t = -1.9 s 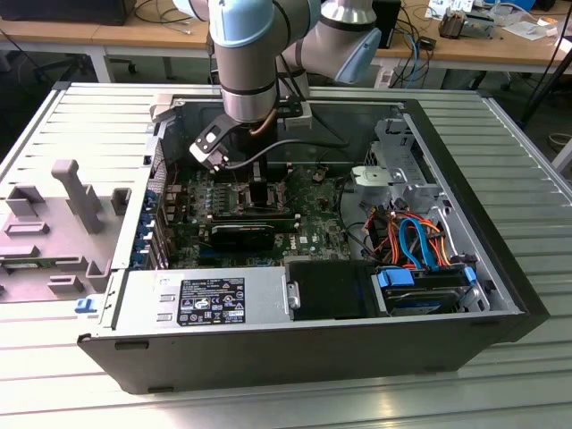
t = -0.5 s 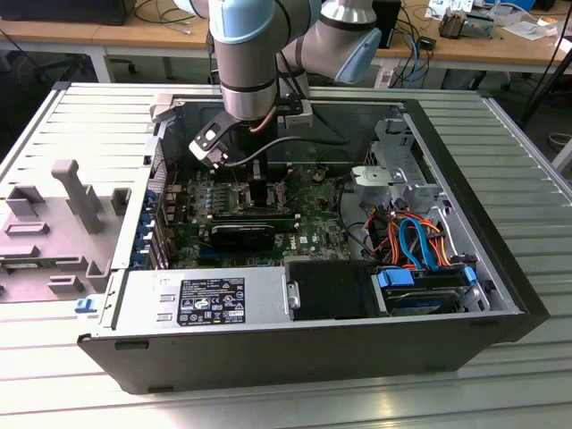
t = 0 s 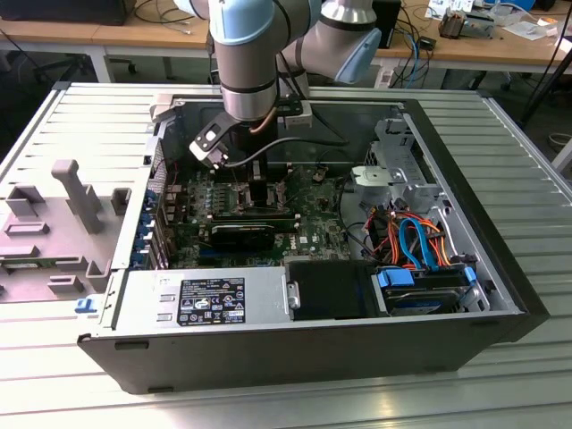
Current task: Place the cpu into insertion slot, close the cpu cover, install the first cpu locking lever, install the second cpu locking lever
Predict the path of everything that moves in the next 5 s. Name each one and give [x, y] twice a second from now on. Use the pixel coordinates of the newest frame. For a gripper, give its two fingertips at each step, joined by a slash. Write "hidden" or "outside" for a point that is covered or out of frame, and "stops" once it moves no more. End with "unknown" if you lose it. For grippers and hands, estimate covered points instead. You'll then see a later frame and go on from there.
gripper: [261, 207]/[260, 187] [261, 207]/[260, 187] [261, 206]/[260, 187] [261, 200]/[260, 181] [262, 195]/[261, 187] [260, 192]/[260, 192] [259, 188]/[259, 188] [260, 182]/[260, 182] [260, 182]/[260, 182] [260, 182]/[260, 182] [268, 182]/[268, 182]

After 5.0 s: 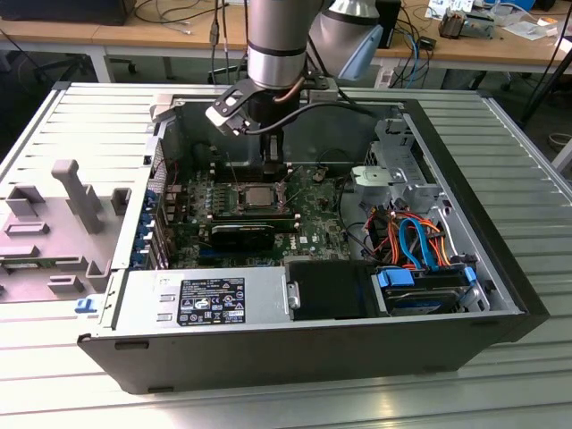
gripper: [268, 182]/[268, 182] [278, 178]/[278, 178] [285, 175]/[285, 175] [292, 174]/[292, 174] [298, 173]/[298, 173] [307, 173]/[307, 172] [317, 173]/[317, 173] [318, 176]/[318, 176] [316, 178]/[316, 178] [304, 177]/[304, 177] [298, 174]/[298, 173]

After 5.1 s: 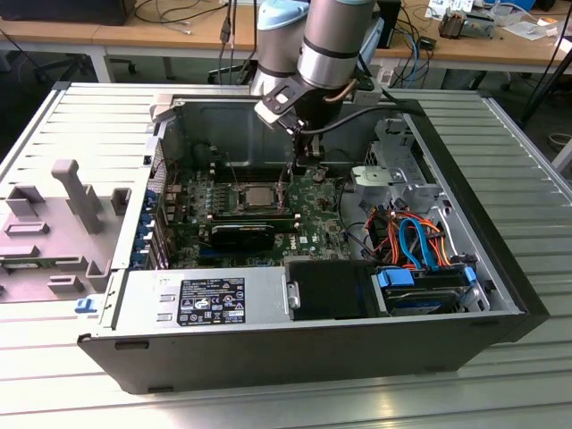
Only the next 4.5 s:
metal CPU socket cover: [284, 182] [281, 182] [276, 184] [267, 189] [260, 194] stops
gripper: [298, 173]/[298, 173] [295, 174]/[294, 173] [288, 174]/[288, 173] [283, 174]/[283, 174] [269, 177]/[269, 177] [261, 181]/[261, 181] [255, 184]/[255, 184] [250, 187]/[250, 187] [249, 191]/[249, 191] [248, 194]/[248, 193]

